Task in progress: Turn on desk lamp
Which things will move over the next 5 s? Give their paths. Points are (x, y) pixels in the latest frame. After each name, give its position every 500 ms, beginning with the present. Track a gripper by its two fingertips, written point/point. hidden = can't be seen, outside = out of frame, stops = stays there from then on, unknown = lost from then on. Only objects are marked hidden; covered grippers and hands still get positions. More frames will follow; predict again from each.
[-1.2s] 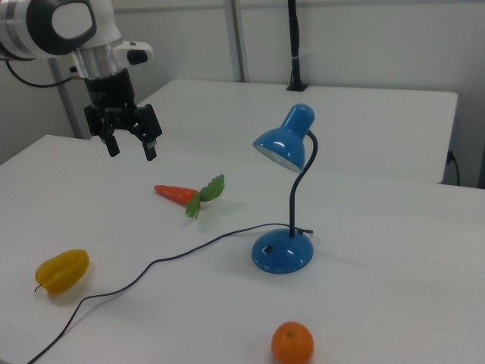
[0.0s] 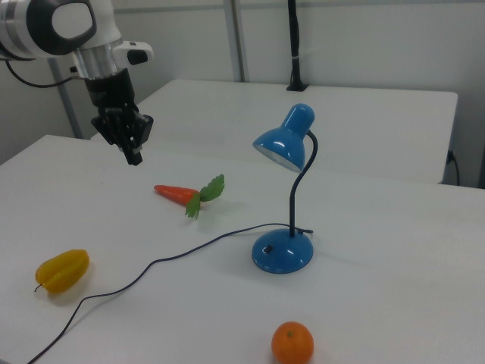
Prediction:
gripper: (146, 165)/(142, 164) (149, 171)/(149, 171) (184, 211)/(184, 211) (222, 244)/(222, 244) (261, 247)/(261, 247) (278, 244)/(277, 244) (282, 243)/(282, 243) (283, 245)/(283, 245) (284, 245)/(284, 245) (286, 246)/(285, 245) (277, 248)/(277, 248)

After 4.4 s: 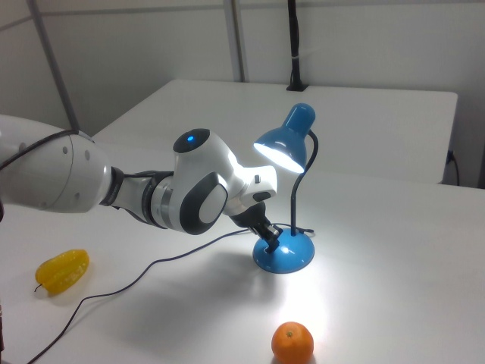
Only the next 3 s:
gripper: (285, 246)/(285, 245) (282, 248)/(282, 248) (222, 229)/(222, 229) (160, 187)/(160, 187) (140, 177)/(132, 177) (147, 175)/(121, 173) (150, 168)/(118, 166)

